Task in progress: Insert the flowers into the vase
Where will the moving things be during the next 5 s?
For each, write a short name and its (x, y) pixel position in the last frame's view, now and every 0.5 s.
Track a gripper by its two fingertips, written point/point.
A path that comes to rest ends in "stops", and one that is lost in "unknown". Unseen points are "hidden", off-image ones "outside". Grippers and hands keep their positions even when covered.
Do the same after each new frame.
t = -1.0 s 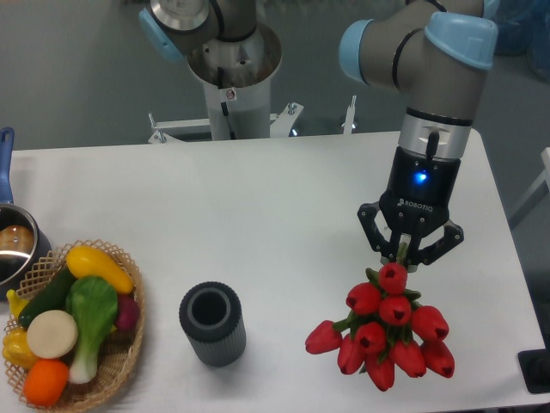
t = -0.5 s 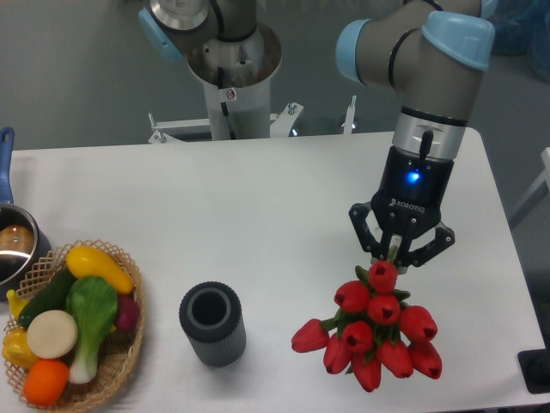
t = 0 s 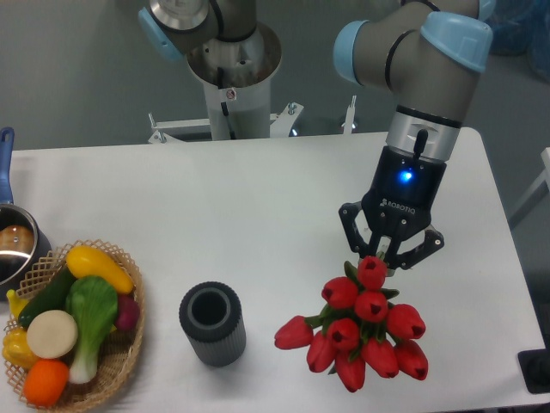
red tulip bouquet: (357, 316) (319, 304) (232, 281) (198, 234) (193, 217) (187, 230) (187, 243) (181, 251) (177, 262) (176, 274) (180, 286)
gripper: (376, 291)/(365, 287) (340, 295)/(330, 290) (257, 292)/(249, 285) (217, 266)/(211, 258) (206, 256)/(200, 248) (200, 268)/(195, 260) (202, 277)/(196, 269) (192, 278)/(187, 270) (188, 285)/(183, 278) (185, 295)/(180, 287) (188, 304)/(183, 296)

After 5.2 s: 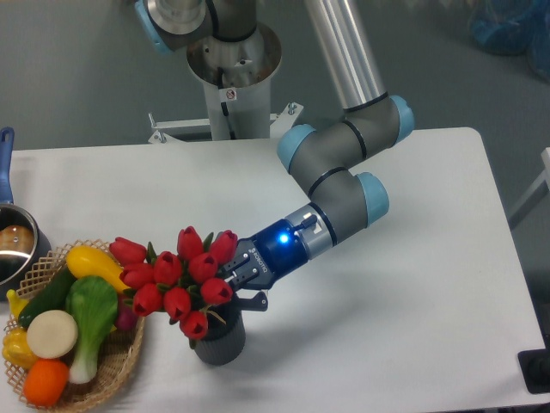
red tulip bouquet: (182, 292) (194, 294) (196, 297) (195, 295) (198, 295) (197, 297) (188, 293) stops
gripper: (193, 308)/(188, 300) (204, 310)/(199, 302) (209, 315)/(203, 306) (211, 318)/(203, 304) (214, 321)/(201, 299) (225, 324)/(201, 287) (240, 324)/(209, 277) (267, 304)/(231, 261) (300, 294)/(261, 257) (368, 234)/(318, 210) (412, 161)/(356, 149)

